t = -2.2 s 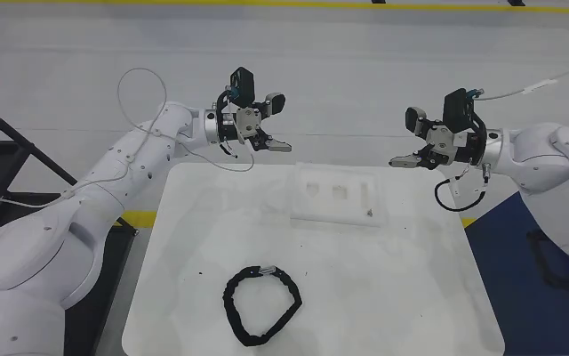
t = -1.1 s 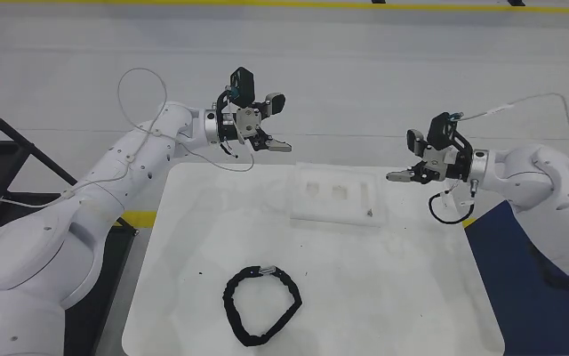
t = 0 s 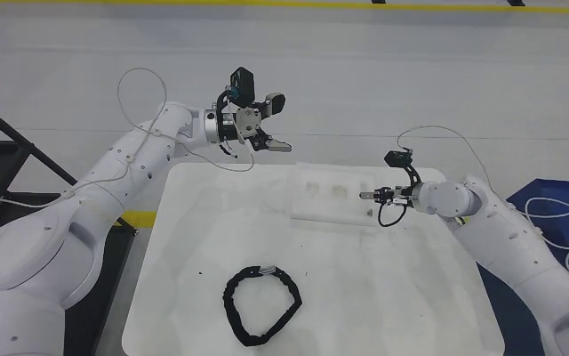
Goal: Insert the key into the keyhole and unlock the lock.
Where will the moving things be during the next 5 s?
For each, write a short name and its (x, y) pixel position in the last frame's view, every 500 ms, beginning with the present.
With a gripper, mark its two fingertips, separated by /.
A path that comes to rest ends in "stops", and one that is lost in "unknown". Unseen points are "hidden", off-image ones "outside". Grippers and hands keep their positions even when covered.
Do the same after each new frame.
small metal key: (369, 214) (369, 214) hidden hidden hidden (369, 214) (369, 214) (369, 213) (371, 209) (372, 200) (372, 192)
robot's right gripper: (359, 195)/(392, 195) (351, 199)/(383, 204) (346, 207)/(378, 209) (342, 217)/(376, 210) (349, 217)/(374, 211) (359, 215)/(374, 212) (364, 215)/(371, 214) (367, 212)/(370, 212) (369, 209)/(371, 209) (368, 200)/(369, 200) (360, 193)/(361, 194)

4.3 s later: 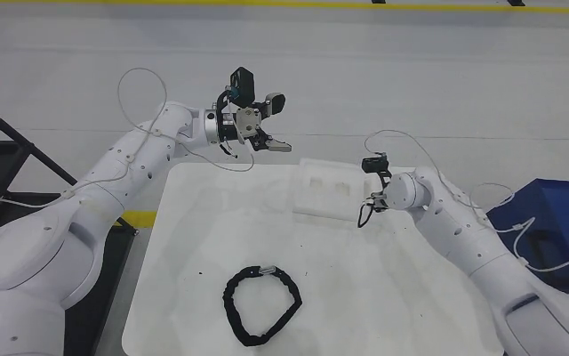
small metal key: (372, 204) (372, 195) (372, 187) (372, 180) stops
robot's left gripper: (284, 98)/(291, 150) (284, 98)/(291, 150) (284, 98)/(291, 150) (284, 98)/(291, 150) (284, 98)/(291, 150) (283, 99)/(291, 151) (281, 135)/(283, 187) (285, 181)/(275, 235) (282, 225)/(262, 275) (281, 233)/(259, 281) (280, 231)/(261, 280)
robot's right gripper: (369, 204)/(371, 204) (362, 196)/(363, 196) (362, 184)/(363, 184) (374, 178)/(374, 178) stops

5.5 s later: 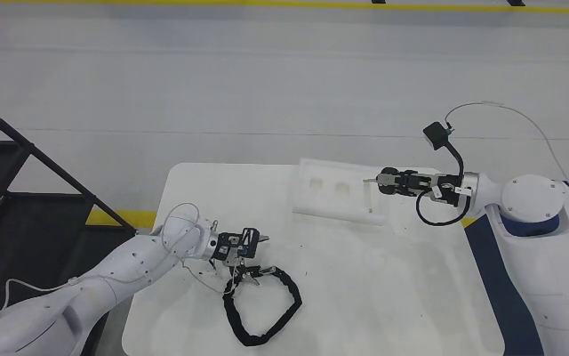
small metal key: (374, 181) (374, 181) (374, 181) (374, 181) (370, 186) (361, 198) (345, 204) (343, 202) (335, 211) stops
black chain lock: (261, 305) (261, 305) (261, 305) (262, 303) (269, 293) (282, 272) (296, 235) (300, 238) (307, 242) (310, 240) (309, 234)
robot's left gripper: (268, 236)/(257, 285) (265, 245)/(257, 296) (268, 254)/(264, 290) (269, 268)/(268, 272) (279, 252)/(279, 254) (292, 240)/(291, 242) (302, 223)/(302, 225) (308, 217)/(308, 219) (314, 222)/(314, 224) (319, 208)/(319, 210) (319, 209)/(319, 211)
robot's right gripper: (375, 178)/(375, 179) (375, 178)/(375, 179) (375, 178)/(375, 179) (375, 178)/(375, 179) (375, 178)/(375, 179) (362, 195)/(363, 195) (346, 202)/(347, 202) (344, 200)/(345, 200) (338, 204)/(339, 204) (329, 214)/(330, 214) (331, 211)/(332, 210)

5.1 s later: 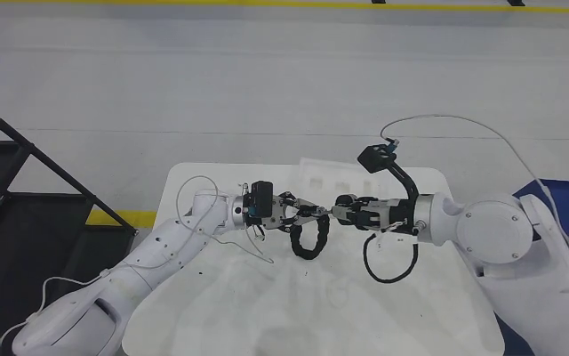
small metal key: (333, 212) (332, 211) (330, 211) (329, 212) (329, 213) (328, 213) (326, 214) (324, 215) (322, 218) (328, 216) (325, 212)
robot's right gripper: (331, 210)/(332, 210) (329, 210)/(330, 209) (327, 209)/(329, 209) (327, 212)/(328, 211) (326, 214)/(327, 213) (326, 212)/(327, 211) (324, 214)/(325, 213) (321, 215)/(322, 214) (312, 221)/(341, 202) (331, 264)/(341, 216) (331, 260)/(342, 214)

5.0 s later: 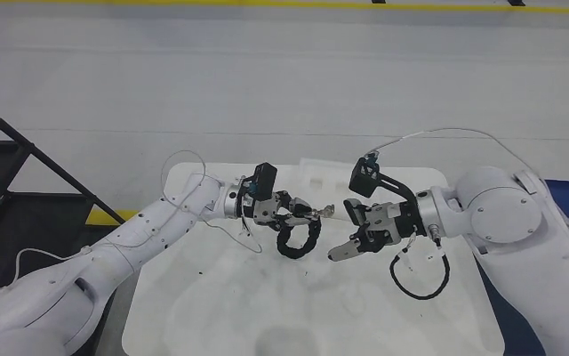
small metal key: (325, 212) (325, 210) (321, 205) (323, 209) (324, 219) (325, 229) (326, 230) (326, 228) (325, 229) (320, 233) (308, 241)
black chain lock: (299, 234) (300, 236) (300, 232) (302, 233) (303, 240) (304, 247) (305, 248) (304, 247) (308, 255) (304, 258) (297, 260)
robot's left gripper: (313, 214)/(312, 216) (312, 211)/(312, 212) (313, 208)/(313, 209) (315, 213)/(314, 215) (317, 223)/(317, 225) (318, 228)/(318, 230) (319, 229)/(319, 231) (319, 229)/(318, 231) (318, 226)/(317, 228) (303, 230)/(303, 231) (293, 237)/(292, 240)
robot's right gripper: (331, 260)/(342, 214) (331, 269)/(334, 195) (329, 282)/(325, 208) (334, 270)/(330, 196) (332, 248)/(330, 206) (330, 239)/(329, 216) (328, 235)/(328, 223) (326, 229)/(326, 228) (325, 230)/(325, 229) (331, 250)/(343, 204) (341, 253)/(353, 198)

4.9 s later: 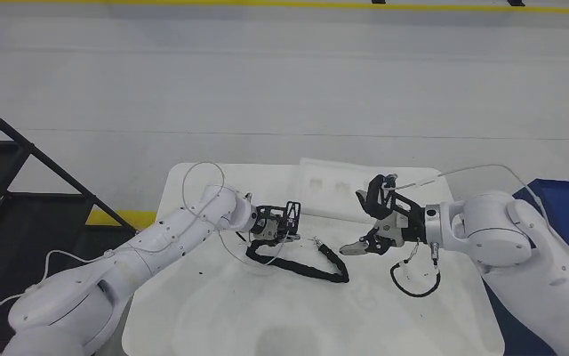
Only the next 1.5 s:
robot's left gripper: (293, 235)/(293, 237) (300, 201)/(294, 241) (285, 126)/(286, 178) (275, 88)/(282, 142)
robot's right gripper: (341, 255)/(353, 200) (351, 237)/(361, 185) (372, 189)/(382, 140) (373, 168)/(383, 121)

